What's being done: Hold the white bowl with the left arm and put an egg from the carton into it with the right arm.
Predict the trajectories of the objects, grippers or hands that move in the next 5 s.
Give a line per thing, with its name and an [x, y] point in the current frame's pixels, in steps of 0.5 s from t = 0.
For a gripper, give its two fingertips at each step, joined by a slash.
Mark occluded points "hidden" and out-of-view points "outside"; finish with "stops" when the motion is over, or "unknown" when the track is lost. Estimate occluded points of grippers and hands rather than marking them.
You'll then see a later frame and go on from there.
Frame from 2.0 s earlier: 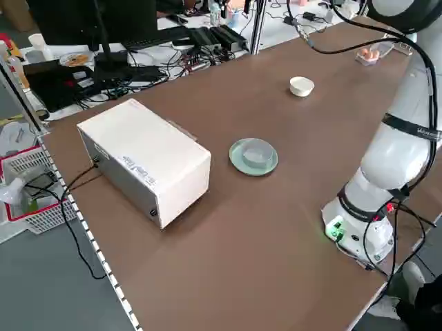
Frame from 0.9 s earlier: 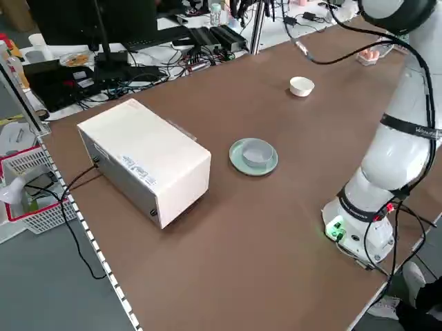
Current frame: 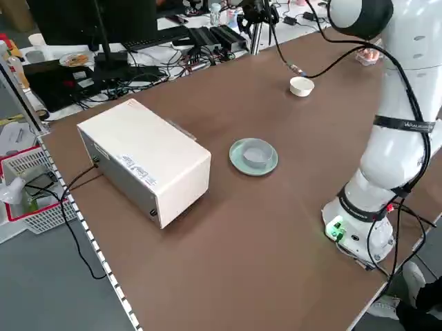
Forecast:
left gripper: [245, 37]/[271, 31] [252, 55]/[276, 48] [259, 73]/[280, 64] [267, 87]/[284, 77] [274, 89]/[290, 79] [282, 91]/[296, 80] [286, 92]/[299, 80] [289, 93]/[300, 81] [291, 93]/[300, 81] stops
right gripper: outside outside outside [356, 40]/[373, 44] [357, 44]/[372, 48] [358, 48]/[372, 52] stops

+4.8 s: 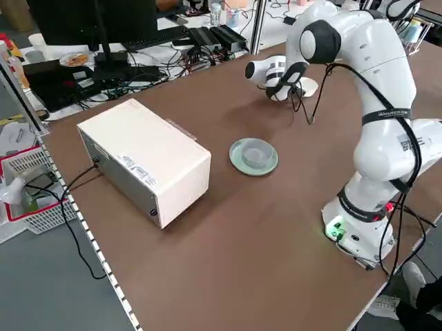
brown egg: hidden hidden hidden hidden hidden hidden [316, 65] [313, 71] [309, 79] [308, 82] [308, 85]
right gripper: [360, 50]/[369, 54] [360, 45]/[369, 49] [359, 41]/[368, 45] [353, 40]/[362, 45] [344, 42]/[353, 47] [330, 50]/[339, 54] [315, 60]/[324, 64] [309, 68]/[318, 71] [305, 75]/[315, 79] [309, 67]/[321, 71] [315, 55]/[328, 59]

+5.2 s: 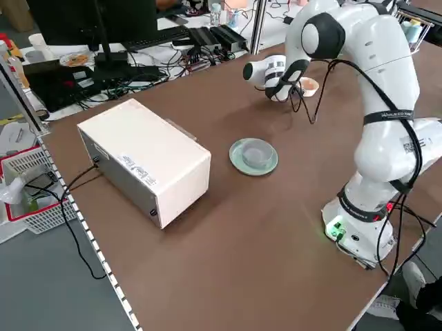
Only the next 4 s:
left gripper: [289, 94]/[302, 81] [266, 89]/[283, 81] [246, 76]/[265, 75] [236, 59]/[258, 61] [232, 44]/[256, 45] [227, 28]/[255, 29] outside outside outside

